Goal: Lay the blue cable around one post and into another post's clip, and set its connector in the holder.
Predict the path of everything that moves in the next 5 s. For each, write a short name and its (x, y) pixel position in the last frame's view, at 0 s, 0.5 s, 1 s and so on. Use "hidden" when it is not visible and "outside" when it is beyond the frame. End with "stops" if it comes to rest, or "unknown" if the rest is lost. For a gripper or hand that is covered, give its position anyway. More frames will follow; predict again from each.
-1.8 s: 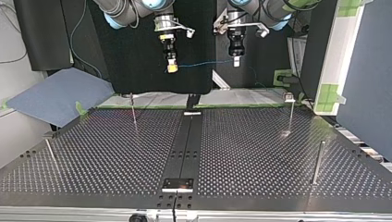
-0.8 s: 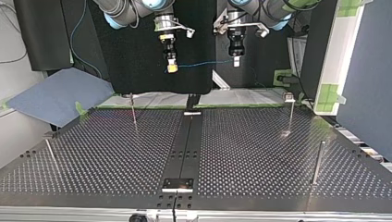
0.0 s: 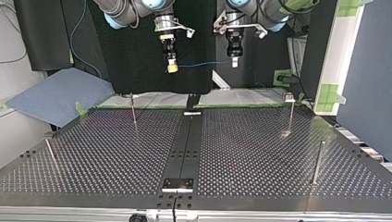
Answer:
blue cable: (225, 63) (224, 59) (228, 58) (226, 57) (224, 60) (224, 70) (224, 86) (228, 99) (245, 111) (269, 109) (294, 129)
robot's left gripper: (234, 65) (234, 61) (234, 61) (234, 61) (233, 59) (244, 69) (257, 88) (265, 103) (287, 109) (322, 111) (367, 129)
robot's right gripper: (172, 67) (172, 67) (178, 62) (178, 59) (167, 66) (164, 78) (157, 86) (155, 92) (162, 104) (177, 116) (178, 132)

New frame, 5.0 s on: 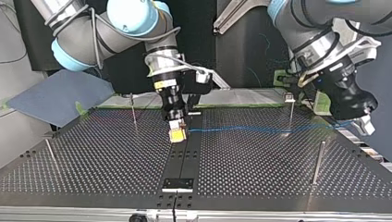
blue cable: (294, 129) (295, 140) (303, 150) (312, 156) (318, 162) (320, 163) (311, 167) (302, 166) (295, 164) (292, 162) (284, 160)
robot's left gripper: (367, 129) (364, 148) (370, 162) (384, 171) outside outside (382, 178) (358, 176) (345, 161) (338, 160) (334, 160)
robot's right gripper: (178, 132) (182, 143) (192, 144) (205, 149) (213, 155) (212, 156) (204, 157) (196, 153) (193, 144) (190, 138) (180, 131)

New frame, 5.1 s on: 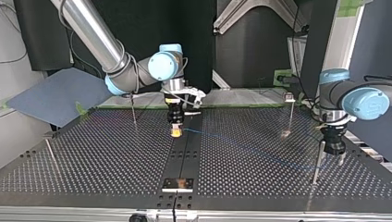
blue cable: (282, 159) (274, 154) (266, 149) (258, 138) (252, 128) (249, 121) (245, 113) (241, 111) (237, 112) (238, 113) (242, 115)
robot's right gripper: (177, 129) (165, 123) (153, 110) (147, 92) (134, 73) (129, 53) (124, 49) (116, 52) (102, 59) (105, 76) (101, 76)

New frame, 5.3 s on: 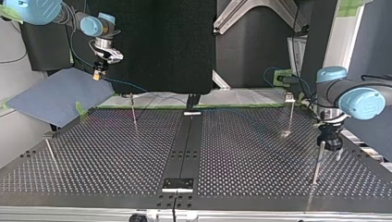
blue cable: (244, 116) (245, 117) (250, 120) stops
robot's left gripper: (330, 155) (319, 147) (319, 139) (323, 141) (320, 137) (326, 132) (356, 134) (362, 143) (337, 131) (334, 130) (329, 124)

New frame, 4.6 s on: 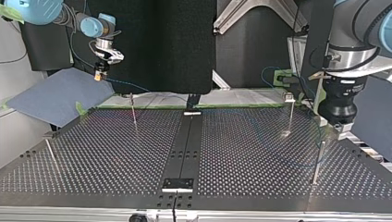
robot's left gripper: (333, 130) (330, 120) (344, 112) (347, 111) (346, 111) (345, 112) (322, 111) (280, 105) (254, 90) (238, 84) (216, 79)

